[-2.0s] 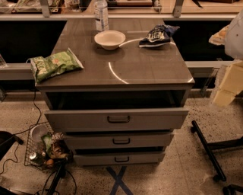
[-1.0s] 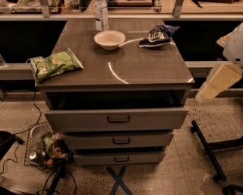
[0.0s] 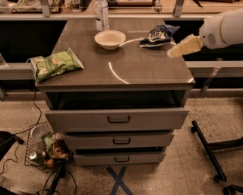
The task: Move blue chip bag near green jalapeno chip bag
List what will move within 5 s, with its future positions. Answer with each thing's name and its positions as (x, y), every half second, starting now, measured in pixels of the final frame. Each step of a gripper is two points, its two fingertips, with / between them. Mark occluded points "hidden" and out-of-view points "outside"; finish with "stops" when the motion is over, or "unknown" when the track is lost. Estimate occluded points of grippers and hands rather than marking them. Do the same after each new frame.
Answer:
blue chip bag: (158, 37) (158, 37) (158, 37) (158, 37) (158, 37) (158, 36) (156, 36) (155, 35) (154, 34) stops
robot gripper: (170, 55)/(169, 52) (170, 50)/(169, 47) (161, 42)/(160, 39) (150, 37)/(150, 33) (147, 37)/(147, 32) (147, 38)/(148, 34) (145, 39)/(146, 34) (146, 38)/(148, 34) (147, 37)/(148, 34) stops

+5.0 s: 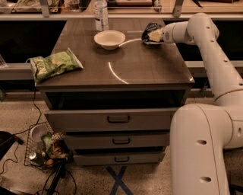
blue chip bag: (153, 34) (153, 34) (153, 34) (159, 25) (165, 11) (165, 11) (163, 11) (155, 17) (147, 24) (136, 31) (122, 39)
robot gripper: (148, 37)/(149, 34) (148, 37)/(149, 34) (148, 37)/(149, 34) (154, 27)/(155, 24) (161, 13)/(161, 10) (160, 13)/(161, 10) (159, 13)/(159, 10) (153, 21)/(155, 13) (147, 30)/(150, 17) (138, 38)/(142, 23) (126, 46)/(127, 31)

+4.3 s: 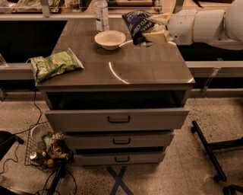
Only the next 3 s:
blue chip bag: (141, 28) (127, 36) (112, 45) (101, 52) (96, 57) (95, 58) (94, 61)
robot gripper: (143, 35)/(147, 20) (130, 43)/(132, 28) (117, 51)/(118, 36) (107, 57)/(106, 43) (102, 61)/(102, 47) (100, 62)/(100, 47) (100, 64)/(98, 49)

